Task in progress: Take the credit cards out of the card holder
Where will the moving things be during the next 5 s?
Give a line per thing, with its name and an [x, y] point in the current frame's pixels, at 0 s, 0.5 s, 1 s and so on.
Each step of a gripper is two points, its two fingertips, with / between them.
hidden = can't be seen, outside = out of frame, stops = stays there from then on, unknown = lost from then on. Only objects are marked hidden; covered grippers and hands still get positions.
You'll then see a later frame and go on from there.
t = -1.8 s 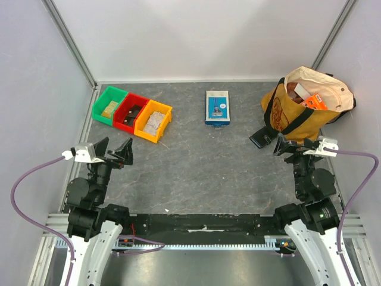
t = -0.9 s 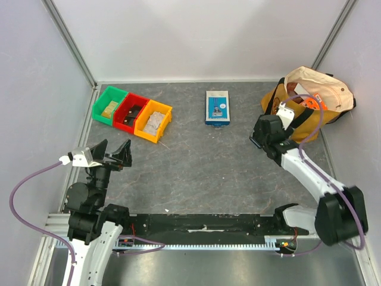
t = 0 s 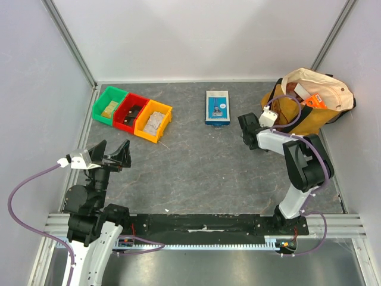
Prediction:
black card holder: [257, 139] [250, 142] [214, 168] [216, 165] [216, 164] [216, 164] [215, 164] [214, 163] [213, 164] [209, 163] [205, 162]
robot's left gripper: [106, 139]/[127, 139] [106, 139]/[127, 139] [107, 139]/[127, 139] [122, 136]/[142, 138] [154, 148]/[169, 148] [177, 169]/[191, 167] [194, 165]/[205, 164] [201, 166]/[211, 165] [206, 165]/[206, 165] [201, 168]/[201, 168] [200, 163]/[200, 163]
robot's right gripper: [253, 135]/[269, 144] [247, 140]/[259, 146] [208, 170]/[226, 169] [202, 160]/[222, 158] [215, 158]/[228, 156] [217, 163]/[224, 162] [218, 162]/[222, 161] [217, 161]/[219, 161] [215, 162]/[217, 161] [220, 159]/[220, 159] [209, 160]/[218, 158]

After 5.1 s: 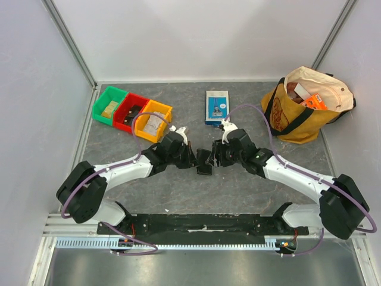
black card holder: [205, 162] [204, 161] [202, 161] [199, 158] [201, 162] [202, 165] [201, 166] [199, 168] [198, 169] hidden hidden
robot's left gripper: [199, 164]/[199, 164] [199, 163]/[199, 163] [199, 163]/[199, 163] [196, 157]/[196, 157] [192, 158]/[192, 158] [199, 165]/[199, 165] [196, 168]/[196, 168] [186, 171]/[193, 170] [189, 163]/[208, 164] [193, 171]/[211, 179] [193, 170]/[204, 177]
robot's right gripper: [208, 161]/[217, 158] [203, 164]/[210, 162] [205, 161]/[207, 161] [204, 155]/[204, 155] [221, 158]/[221, 158] [215, 159]/[223, 159] [211, 162]/[219, 162] [215, 163]/[215, 163] [216, 165]/[216, 165] stops

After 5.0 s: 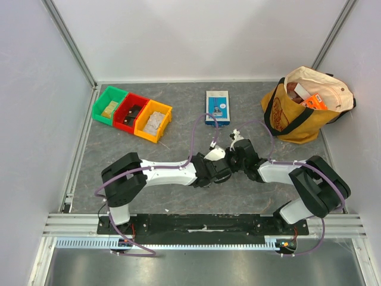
robot's left gripper: [193, 170]/[204, 177] [185, 162]/[195, 165] [191, 166]/[207, 172] [190, 166]/[204, 173] [188, 161]/[199, 165] [175, 165]/[181, 167] [174, 170]/[177, 171] [176, 172]/[180, 173] [166, 171]/[177, 173] [183, 160]/[201, 164] [189, 165]/[203, 169]
robot's right gripper: [216, 166]/[216, 166] [215, 167]/[215, 167] [215, 167]/[215, 167] [215, 167]/[215, 167] [215, 168]/[215, 168] [215, 168]/[215, 168] [213, 164]/[219, 164] [204, 157]/[206, 156] [206, 168]/[207, 168] stops

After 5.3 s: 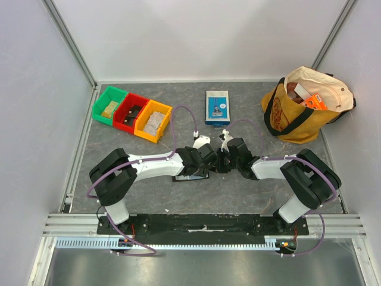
black card holder: [190, 169] [190, 169] [190, 169] [190, 169] [190, 169] [190, 168] [187, 166] [184, 165] [182, 164] [182, 163] [187, 166]
black credit card: hidden hidden hidden [195, 168] [195, 168] [195, 168] hidden hidden hidden [173, 161] [179, 165]
robot's left gripper: [189, 167]/[202, 171] [191, 168]/[202, 171] [177, 170]/[185, 171] [171, 164]/[186, 165] [189, 168]/[204, 171] [190, 169]/[203, 172] [185, 167]/[197, 170] [175, 164]/[187, 166] [162, 162]/[173, 161] [163, 156]/[172, 155] [165, 158]/[173, 157]
robot's right gripper: [207, 169]/[208, 169] [207, 169]/[208, 169] [208, 170]/[209, 170] [209, 170]/[209, 170] [209, 170]/[209, 170] [209, 170]/[209, 170] [209, 170]/[209, 170] [209, 170]/[209, 170] [210, 170]/[210, 170] [203, 156]/[206, 155] [183, 161]/[187, 161]

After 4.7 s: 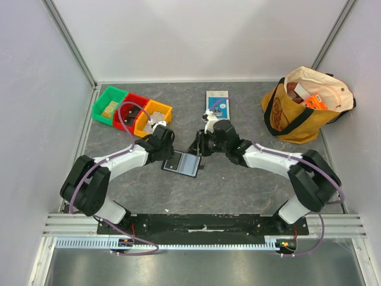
black card holder: [182, 163] [192, 168] [198, 173] [201, 171] [204, 171] stops
black credit card: [173, 161] [183, 168] [189, 174] [193, 172] [195, 172] stops
robot's left gripper: [164, 156]/[172, 155] [168, 159]/[174, 158] [177, 179]/[183, 178] [182, 175]/[187, 174] [186, 174]/[186, 174] [183, 176]/[185, 176] [189, 176]/[189, 176] stops
robot's right gripper: [187, 151]/[191, 150] [188, 165]/[192, 165] [199, 167]/[202, 167] [195, 168]/[197, 167] [200, 168]/[202, 168] [201, 168]/[203, 168] [202, 169]/[203, 168] [203, 170]/[204, 170] [204, 172]/[204, 172] stops

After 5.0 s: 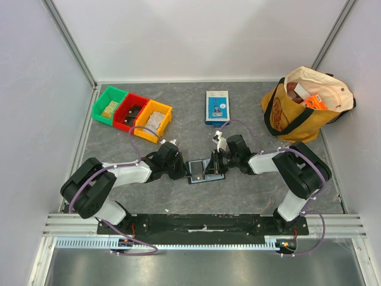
black credit card: [198, 170] [199, 170] [201, 170] [202, 170] [202, 170] [202, 170] [204, 169] [206, 169] [207, 169] [207, 169] [209, 163]
robot's left gripper: [191, 175]/[191, 175] [190, 175]/[190, 175] [190, 175]/[190, 175] [197, 171]/[198, 171] [197, 174]/[197, 174] [197, 174]/[197, 174] [197, 174]/[197, 174] [196, 175]/[196, 175] [203, 171]/[203, 171] [203, 174]/[203, 174] [200, 174]/[200, 174]
robot's right gripper: [203, 174]/[204, 174] [204, 173]/[204, 173] [209, 172]/[209, 172] [209, 172]/[209, 172] [209, 171]/[209, 171] [207, 168]/[208, 168] [208, 168]/[208, 168] [213, 166]/[213, 166] stops

